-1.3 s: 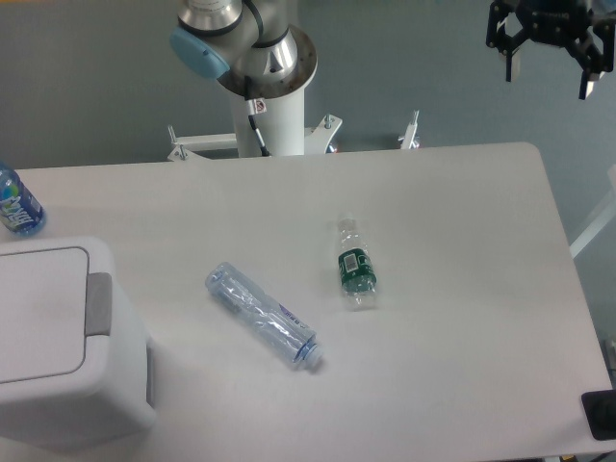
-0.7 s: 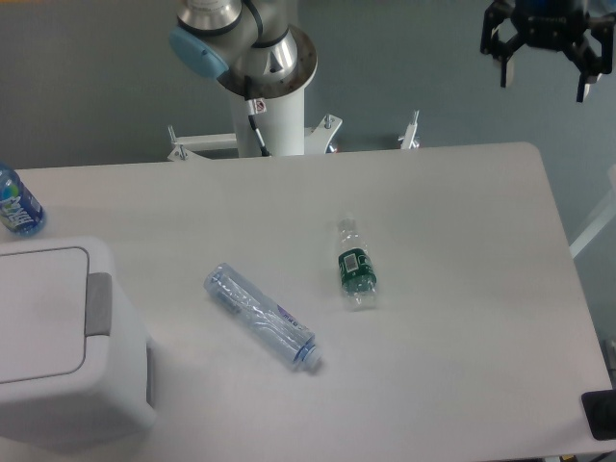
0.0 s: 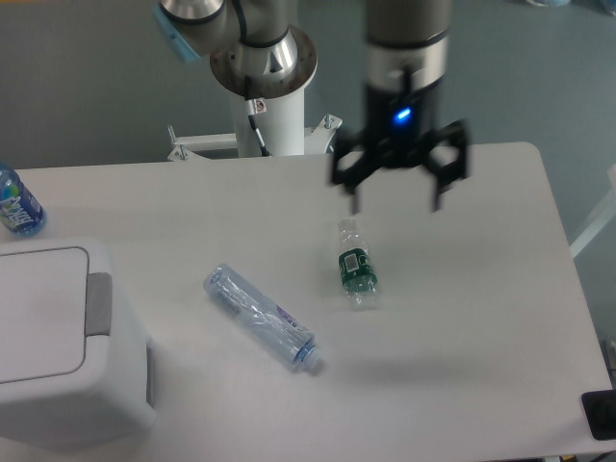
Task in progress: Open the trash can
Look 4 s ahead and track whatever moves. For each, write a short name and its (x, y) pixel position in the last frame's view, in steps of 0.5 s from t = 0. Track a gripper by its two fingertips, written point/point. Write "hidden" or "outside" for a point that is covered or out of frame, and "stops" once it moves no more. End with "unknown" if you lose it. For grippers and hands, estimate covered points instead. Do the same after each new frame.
gripper: (442, 200)/(368, 203) (306, 262)/(231, 261) (230, 305)/(152, 304) (202, 312)/(123, 311) (193, 314)/(114, 312) stops

